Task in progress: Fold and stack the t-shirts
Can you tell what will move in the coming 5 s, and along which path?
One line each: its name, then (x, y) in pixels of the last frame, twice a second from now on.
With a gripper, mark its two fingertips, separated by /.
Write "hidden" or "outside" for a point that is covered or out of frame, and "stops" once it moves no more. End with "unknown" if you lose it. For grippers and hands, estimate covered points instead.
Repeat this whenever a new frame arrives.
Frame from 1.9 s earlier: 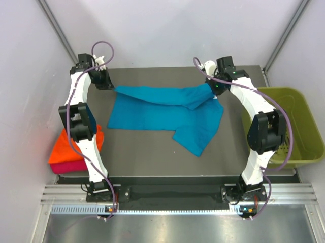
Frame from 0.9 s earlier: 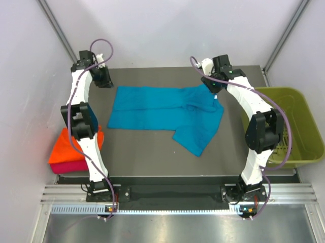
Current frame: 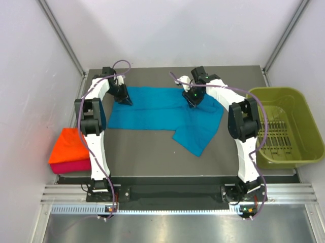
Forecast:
teal t-shirt: (172, 113) (172, 113) (172, 113) (172, 113) (172, 113) (172, 113) (172, 113) (172, 113) (173, 113) (175, 108) (176, 107)
robot's left gripper: (132, 104)/(132, 104) (132, 104)/(133, 104) (132, 104)/(133, 104) (132, 103)/(133, 103) (133, 103)/(133, 103) (129, 96)/(130, 96) (126, 95)/(126, 95) (125, 95)/(126, 94) (123, 92)/(123, 92) (122, 87)/(123, 87) (119, 75)/(124, 74)
robot's right gripper: (190, 108)/(193, 105) (190, 111)/(192, 108) (191, 109)/(191, 109) (190, 109)/(190, 109) (183, 111)/(184, 110) (189, 108)/(192, 105) (208, 90)/(212, 89) (205, 94)/(210, 93) (209, 95)/(215, 93) (211, 89)/(219, 86) (213, 81)/(225, 76)

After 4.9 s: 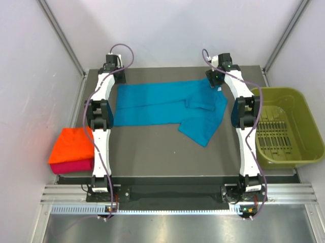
teal t-shirt: (176, 107) (176, 107) (176, 107) (176, 107) (176, 107) (176, 107) (176, 107) (176, 107) (176, 107) (176, 105) (173, 101)
robot's left gripper: (121, 82)/(125, 82) (107, 68)/(113, 68) (117, 106)/(122, 105) (119, 105)/(124, 104) (119, 105)/(124, 104) (110, 124)/(115, 121) (111, 133)/(115, 130) (112, 124)/(116, 121) (114, 123)/(115, 122) (114, 121)/(114, 121) (113, 108)/(113, 108)
robot's right gripper: (212, 87)/(222, 83) (212, 91)/(224, 82) (197, 159)/(198, 151) (202, 156)/(203, 147) (204, 151)/(204, 143) (204, 143)/(204, 143) (201, 138)/(201, 138) (202, 139)/(202, 139) (201, 138)/(201, 138) (206, 130)/(206, 130) (210, 104)/(210, 104)

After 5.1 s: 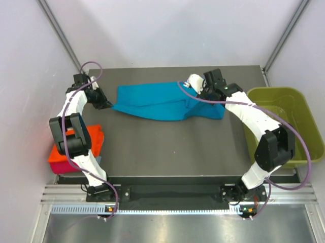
robot's left gripper: (112, 106)/(112, 106) (114, 97)/(114, 97) (118, 95)/(118, 95) (118, 92)/(118, 92) (114, 93)/(118, 92) (109, 99)/(121, 95) (112, 106)/(123, 102) (119, 104)/(119, 104) (119, 104)/(119, 104) (120, 106)/(120, 106) (120, 112)/(120, 112)
robot's right gripper: (211, 98)/(211, 98) (213, 83)/(213, 83) (208, 75)/(208, 75) (208, 74)/(208, 74) (208, 76)/(211, 73) (206, 85)/(219, 76) (206, 98)/(219, 94) (210, 106)/(222, 103) (212, 106)/(223, 105) (219, 107)/(221, 107) (220, 96)/(222, 95)

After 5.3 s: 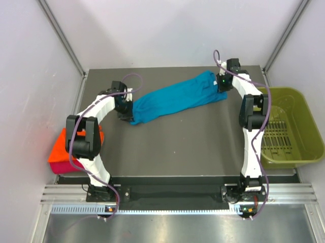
teal t-shirt: (180, 98) (178, 101) (176, 105) (177, 108) (181, 109) (182, 112) (181, 114) (181, 115) stops
robot's left gripper: (133, 122)/(133, 122) (133, 133)/(133, 133) (142, 143)/(142, 143) (154, 150)/(154, 150) (165, 151)/(165, 151) (165, 151)/(166, 152) (160, 148)/(169, 152) (148, 125)/(157, 127) (147, 132)/(155, 133) (150, 138)/(151, 138) (151, 141)/(151, 141)
robot's right gripper: (218, 92)/(219, 92) (214, 86)/(215, 86) (210, 81)/(211, 81) (209, 78)/(210, 78) (210, 82)/(211, 82) (219, 81)/(222, 81) (215, 85)/(219, 85) (207, 86)/(211, 87) (209, 87)/(214, 87) (212, 89)/(215, 89) (212, 81)/(213, 81)

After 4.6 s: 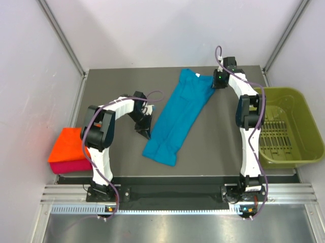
teal t-shirt: (181, 115) (180, 117) (179, 119) stops
robot's left gripper: (150, 139)/(150, 139) (151, 142)/(151, 142) (148, 143)/(155, 144) (160, 120)/(160, 120) (174, 139)/(174, 139) (177, 152)/(177, 152) (186, 154)/(186, 154) (191, 157)/(191, 157) (175, 148)/(178, 152) (168, 154)/(170, 157) (171, 157)/(171, 157)
robot's right gripper: (212, 88)/(214, 88) (211, 81)/(212, 81) (209, 86)/(215, 86) (202, 69)/(209, 69) (197, 86)/(203, 87) (194, 84)/(200, 86) (191, 82)/(196, 83) (183, 81)/(188, 82) (189, 81)/(195, 82) stops

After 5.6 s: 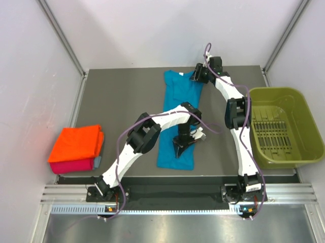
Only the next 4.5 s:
teal t-shirt: (180, 120) (182, 120) (182, 120) (182, 120) (182, 120) (182, 120) (182, 120) (182, 120) (182, 120) (182, 113)
robot's left gripper: (178, 158)/(178, 158) (184, 159)/(184, 159) (182, 141)/(186, 146) (161, 121)/(169, 127) (154, 143)/(162, 141) (156, 157)/(163, 153) (163, 159)/(169, 156) (166, 164)/(172, 160) (170, 163)/(170, 163) (171, 148)/(171, 148)
robot's right gripper: (189, 79)/(195, 80) (186, 79)/(191, 80) (193, 69)/(204, 69) (211, 98)/(220, 101) (208, 143)/(216, 147) (206, 154)/(214, 159) (200, 159)/(207, 164) (196, 161)/(202, 165) (197, 164)/(199, 165) (198, 155)/(198, 155)

